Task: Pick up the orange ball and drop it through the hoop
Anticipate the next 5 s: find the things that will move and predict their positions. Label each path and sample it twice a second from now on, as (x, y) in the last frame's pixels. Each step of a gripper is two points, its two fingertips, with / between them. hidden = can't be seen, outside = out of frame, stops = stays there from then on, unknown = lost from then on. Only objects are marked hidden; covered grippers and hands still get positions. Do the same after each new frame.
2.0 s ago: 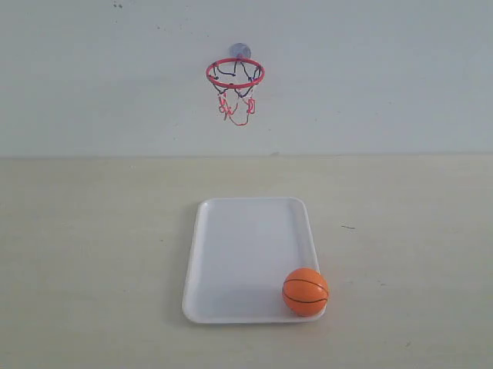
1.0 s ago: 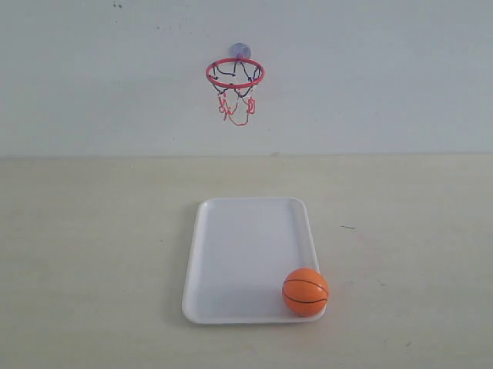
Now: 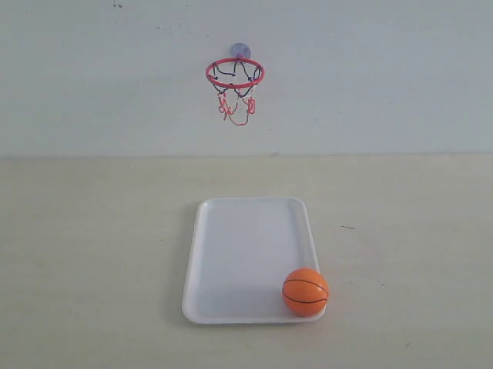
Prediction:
small orange basketball: (305, 291) (305, 291) (305, 291) (305, 291) (305, 291) (304, 293) (307, 292) (308, 251) (327, 169) (314, 113) (283, 54)
robot's right gripper: outside outside outside (378, 250)/(378, 250) (297, 269)/(345, 256) (280, 292)/(325, 280) (284, 295)/(327, 282) (277, 254)/(316, 246) (297, 167)/(327, 143) (303, 114)/(335, 109) (264, 62)/(291, 52)

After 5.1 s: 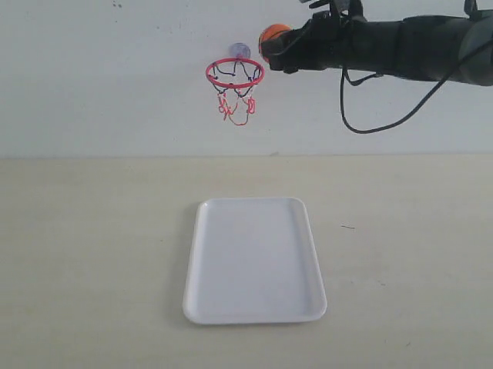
small orange basketball: (277, 42) (258, 48) (244, 41) (244, 48) (241, 73) (239, 98) (228, 128) (224, 161) (234, 175) (249, 178) (241, 180)
robot's right gripper: (262, 50)/(289, 39) (247, 49)/(271, 37) (225, 49)/(249, 37) (233, 50)/(259, 38) (228, 69)/(253, 59) (228, 69)/(252, 59) (241, 60)/(250, 58) (268, 40)/(269, 40) (340, 117)/(340, 117) (405, 240)/(406, 240) (411, 227)/(412, 227)

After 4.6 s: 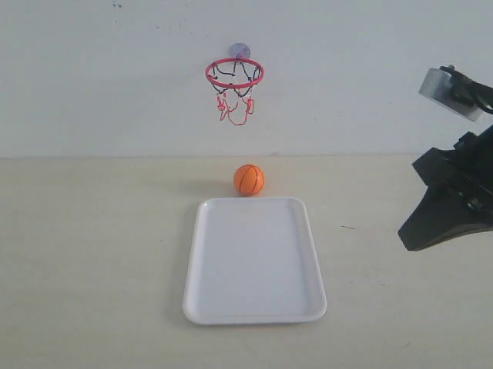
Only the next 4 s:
small orange basketball: (249, 180) (239, 180) stops
robot's right gripper: (406, 241)/(406, 241) (422, 197)/(422, 197) outside outside outside outside outside stops

